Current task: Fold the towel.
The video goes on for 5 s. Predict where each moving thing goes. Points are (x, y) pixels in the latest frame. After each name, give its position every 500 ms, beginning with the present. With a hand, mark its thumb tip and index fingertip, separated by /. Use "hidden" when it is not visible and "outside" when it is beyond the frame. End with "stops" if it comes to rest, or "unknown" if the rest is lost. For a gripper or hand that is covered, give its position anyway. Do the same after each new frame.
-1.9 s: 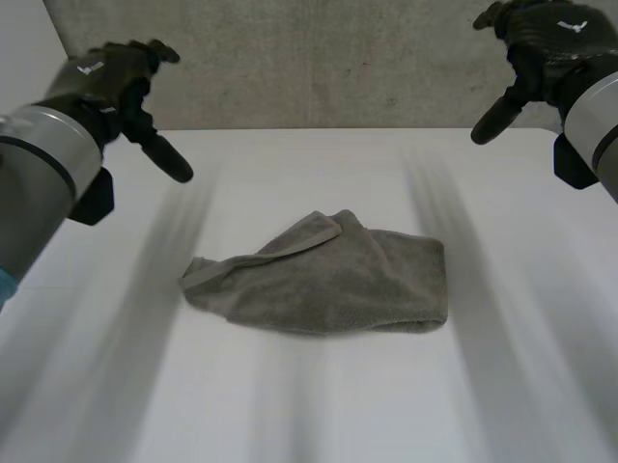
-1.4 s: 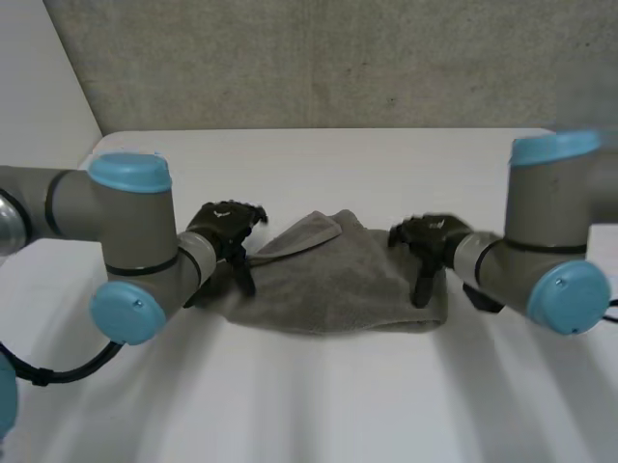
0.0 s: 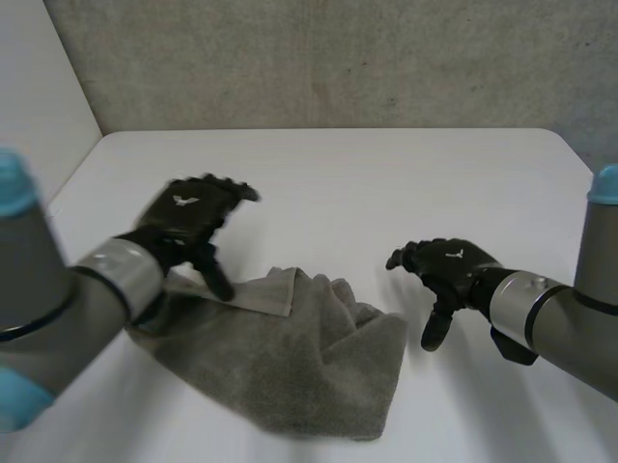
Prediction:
gray towel: (282, 349) (279, 305) (276, 261) (282, 248) (294, 257) (303, 265) (302, 268) (301, 269) (301, 269) (301, 267) (299, 263)
left robot hand: (227, 295)/(256, 197) (243, 236)/(266, 165) (258, 178)/(276, 133) (241, 192)/(257, 157) (201, 255)/(218, 217) (173, 308)/(192, 263) (189, 323)/(222, 251) (199, 328)/(238, 242) (197, 321)/(234, 240) (195, 324)/(232, 251) (191, 327)/(226, 263)
right robot hand: (429, 345)/(390, 265) (406, 289)/(376, 232) (384, 232)/(361, 199) (376, 233)/(354, 206) (378, 273)/(351, 241) (387, 308)/(357, 270) (423, 323)/(396, 282) (444, 331)/(418, 281) (438, 324)/(413, 266) (429, 312)/(411, 263) (430, 288)/(417, 259)

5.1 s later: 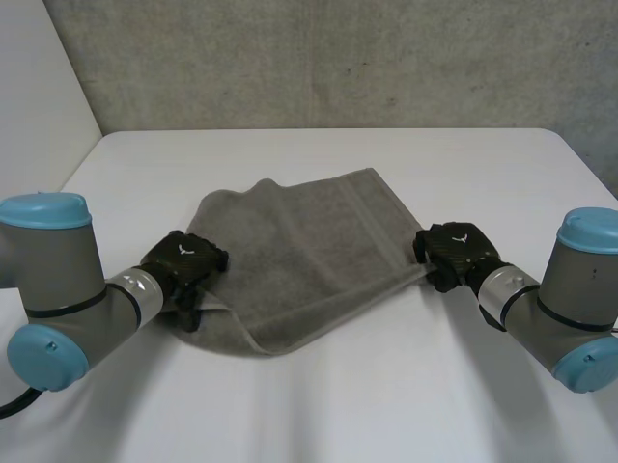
gray towel: (298, 262) (297, 261) (298, 259) (300, 256) (308, 256) (325, 239) (316, 145) (316, 91) (334, 173) (342, 239) (315, 245)
left robot hand: (190, 327)/(223, 266) (165, 306)/(188, 269) (150, 292)/(168, 266) (144, 282)/(159, 259) (134, 261)/(147, 236) (133, 182)/(145, 149) (147, 109)/(157, 76) (136, 114)/(146, 79) (125, 196)/(136, 159) (121, 256)/(134, 221) (149, 234)/(160, 206)
right robot hand: (434, 280)/(420, 258) (446, 266)/(432, 245) (452, 258)/(438, 239) (455, 255)/(440, 236) (467, 236)/(451, 220) (475, 150)/(457, 133) (443, 73)/(426, 48) (460, 76)/(442, 48) (505, 152)/(483, 128) (529, 212)/(505, 192) (473, 213)/(450, 193)

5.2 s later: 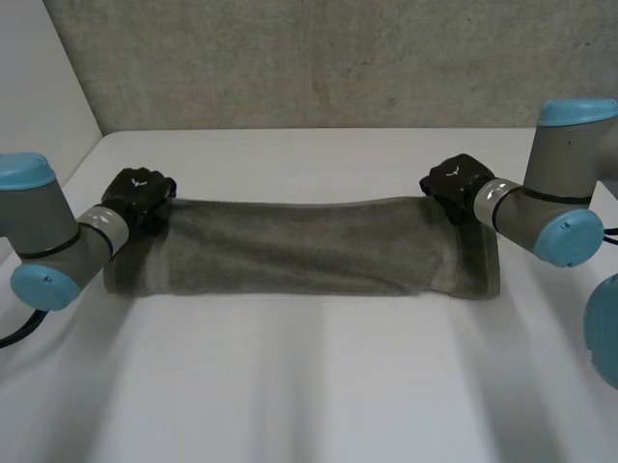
gray towel: (304, 248) (304, 250) (304, 252) (357, 258) (361, 261) (354, 262) (346, 264) (345, 264) (345, 264) (321, 263) (292, 262)
left robot hand: (160, 226)/(170, 200) (158, 252)/(175, 193) (156, 278)/(181, 187) (158, 288)/(182, 197) (173, 285)/(198, 193) (191, 279)/(218, 185) (209, 272)/(238, 177) (211, 260)/(235, 163) (214, 265)/(238, 169) (213, 256)/(235, 157) (210, 241)/(229, 141)
right robot hand: (450, 213)/(428, 193) (462, 257)/(436, 210) (474, 301)/(444, 228) (554, 244)/(538, 208) (512, 239)/(498, 208) (440, 248)/(426, 212) (368, 257)/(353, 216) (302, 264)/(281, 236) (422, 299)/(403, 257) (373, 298)/(348, 254) (269, 286)/(238, 245)

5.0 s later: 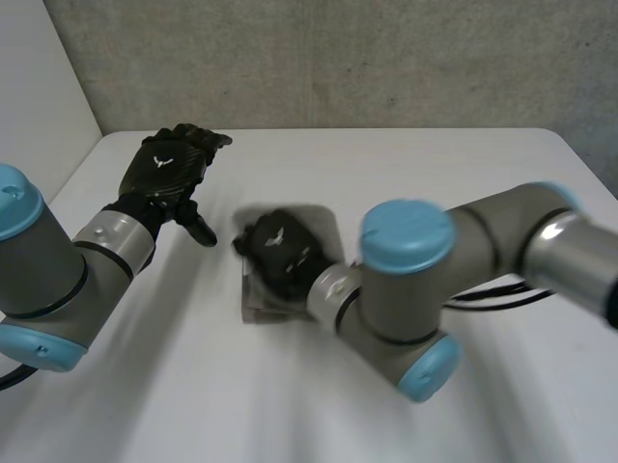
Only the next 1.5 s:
left robot hand: (210, 241)/(229, 141) (241, 259)/(261, 167) (250, 248)/(264, 145) (204, 192)/(195, 70)
right robot hand: (269, 286)/(238, 245) (323, 283)/(281, 205) (352, 220)/(326, 128) (427, 191)/(414, 87)

